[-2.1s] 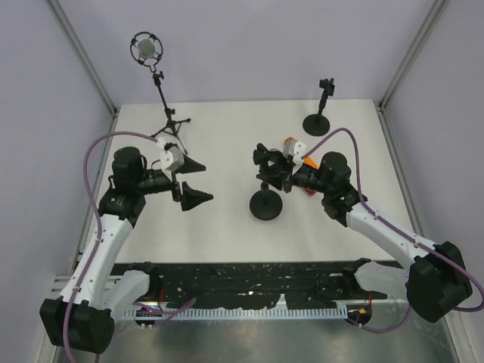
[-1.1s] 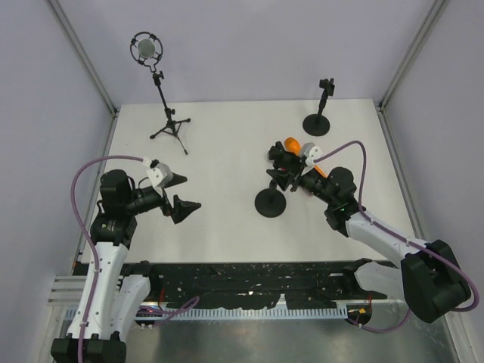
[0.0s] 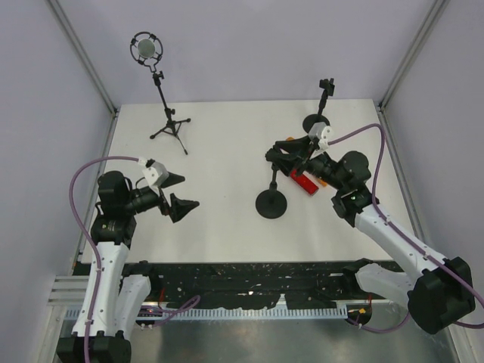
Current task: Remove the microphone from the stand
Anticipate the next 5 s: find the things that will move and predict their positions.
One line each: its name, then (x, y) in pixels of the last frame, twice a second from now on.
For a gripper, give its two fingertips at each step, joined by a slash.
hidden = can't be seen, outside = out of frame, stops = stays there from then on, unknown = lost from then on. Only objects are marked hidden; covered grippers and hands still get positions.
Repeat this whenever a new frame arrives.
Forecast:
robot's right gripper: (268, 153)/(275, 143) (269, 155)/(276, 143) (268, 154)/(275, 142) (267, 155)/(274, 143) (268, 157)/(275, 145) (268, 159)/(276, 147) (271, 174)/(278, 164) (270, 184)/(280, 168) (274, 198)/(286, 180) (272, 194)/(281, 182) (273, 186)/(277, 181)

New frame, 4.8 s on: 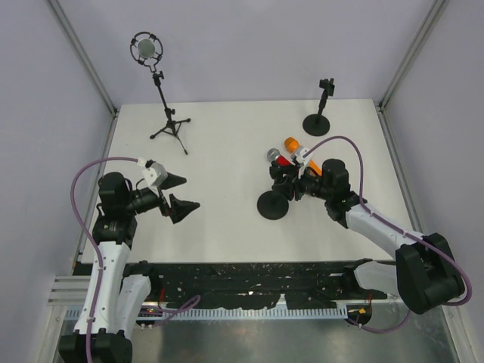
black round-base microphone stand: (275, 194) (275, 187) (283, 176) (313, 149) (334, 143) (351, 138) (367, 119) (368, 107) stops
robot's left gripper: (186, 180)/(199, 203) (186, 180)/(199, 203) (186, 180)/(199, 203) (186, 180)/(199, 203) (186, 180)/(199, 203) (186, 180)/(199, 202) (185, 180)/(197, 202) (182, 182)/(192, 204) (181, 182)/(191, 203) (165, 169)/(184, 184) (144, 145)/(168, 152)
robot's right gripper: (273, 187)/(277, 181) (273, 186)/(277, 181) (279, 169)/(284, 164) (314, 140)/(321, 136) (345, 130)/(352, 128) (354, 129)/(362, 128) (372, 110)/(380, 110) (370, 97)/(377, 98) (359, 92)/(380, 94) (368, 102)/(394, 103) (370, 123)/(401, 123)

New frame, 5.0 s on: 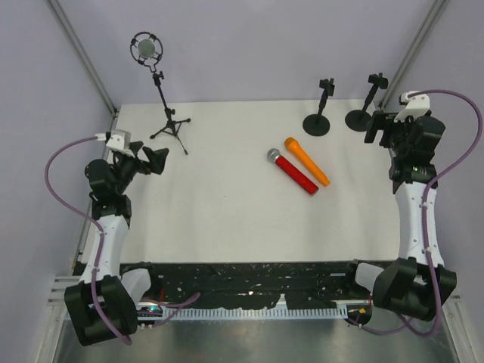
black tripod stand with shock mount: (161, 94) (161, 94) (161, 94) (161, 94) (163, 94) (172, 101) (192, 122) (216, 150) (235, 180) (240, 196) (240, 200)
purple glitter microphone: (147, 49) (147, 49) (147, 49) (147, 49) (149, 50) (160, 57) (187, 77) (222, 101) (254, 143) (263, 165) (265, 172)
robot's left gripper: (143, 142)/(168, 148) (148, 101)/(175, 105) (151, 92)/(178, 92) (155, 89)/(173, 88) (164, 89)/(166, 89) (174, 97)/(177, 97) (191, 112)/(193, 113) (220, 145)/(222, 147) (241, 182)/(242, 185) (246, 199)/(246, 202) (248, 205)/(247, 208)
robot's right gripper: (369, 125)/(400, 124) (358, 133)/(388, 130) (354, 135)/(384, 132) (354, 135)/(384, 132) (354, 135)/(384, 132) (354, 136)/(384, 132) (353, 136)/(383, 132) (330, 140)/(356, 128) (300, 147)/(316, 120) (287, 157)/(290, 119) (264, 169)/(262, 134)

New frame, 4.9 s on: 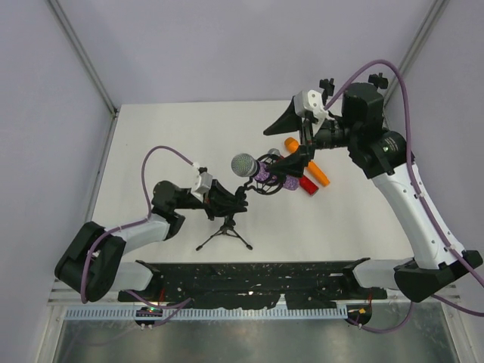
black tripod stand with shock mount: (240, 200) (240, 200) (240, 200) (241, 200) (243, 200) (244, 199) (245, 199) (248, 201) (254, 203) (257, 205) (259, 205)
purple glitter microphone: (265, 172) (265, 172) (265, 172) (267, 172) (268, 171) (268, 169) (268, 168) (270, 171) (275, 176) (278, 178) (280, 178)
robot's left gripper: (248, 205)/(247, 208) (248, 204)/(248, 207) (248, 205)/(248, 208) (249, 204)/(248, 208) (247, 180)/(246, 209) (240, 162)/(240, 194) (245, 164)/(245, 193) (252, 162)/(249, 187) (263, 175)/(260, 192) (267, 186)/(265, 193) (268, 191)/(268, 192)
robot's right gripper: (265, 168)/(264, 133) (259, 180)/(256, 146) (252, 184)/(250, 153) (249, 180)/(247, 164) (250, 178)/(249, 162) (248, 174)/(248, 158) (248, 173)/(248, 157) (249, 178)/(248, 162) (257, 184)/(255, 167) (260, 189)/(257, 171) (262, 189)/(258, 171)

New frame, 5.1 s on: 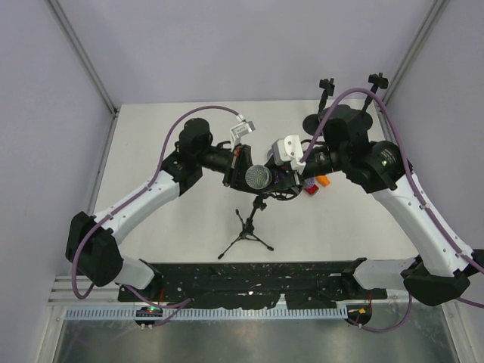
black tripod stand with shock mount: (260, 206) (260, 204) (261, 198) (262, 196) (262, 196) (262, 196) (261, 193) (250, 176) (245, 166) (239, 163) (235, 163)
purple glitter microphone: (280, 178) (281, 176) (277, 169) (268, 163) (260, 157) (261, 148) (290, 120) (319, 132) (306, 156) (297, 170) (289, 179)
robot's left gripper: (268, 193)/(268, 193) (270, 190)/(270, 190) (271, 182)/(271, 183) (271, 178)/(271, 178) (272, 177)/(272, 177) (272, 176)/(272, 176) (269, 175)/(269, 175) (251, 155)/(251, 155) (241, 143)/(241, 143) (232, 141)/(233, 141) (225, 142)/(226, 143)
robot's right gripper: (262, 189)/(258, 172) (266, 191)/(261, 174) (260, 180)/(257, 162) (248, 173)/(246, 155) (236, 167)/(233, 148) (234, 163)/(231, 143) (277, 114)/(281, 91) (303, 123)/(314, 106) (285, 149)/(294, 138) (276, 166)/(284, 157) (270, 173)/(277, 165)

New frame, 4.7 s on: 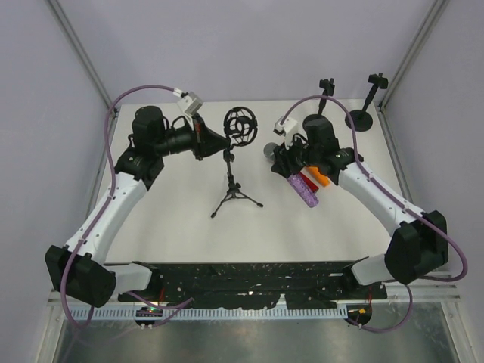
purple glitter microphone: (291, 175) (286, 183) (283, 188) (282, 189) stops
robot's left gripper: (229, 141)/(230, 142) (222, 138)/(228, 144) (216, 135)/(229, 149) (203, 133)/(217, 150) (196, 137)/(212, 157) (196, 138)/(211, 158) (196, 139)/(211, 159) (197, 145)/(212, 167) (206, 154)/(217, 176) (208, 151)/(219, 172) (213, 156)/(223, 176)
robot's right gripper: (273, 169)/(280, 161) (267, 179)/(275, 171) (264, 183)/(271, 176) (265, 185)/(272, 178) (265, 186)/(273, 179) (263, 186)/(272, 177) (262, 181)/(275, 166) (260, 171)/(272, 149) (247, 182)/(256, 161) (238, 177)/(245, 158) (238, 165)/(247, 145)

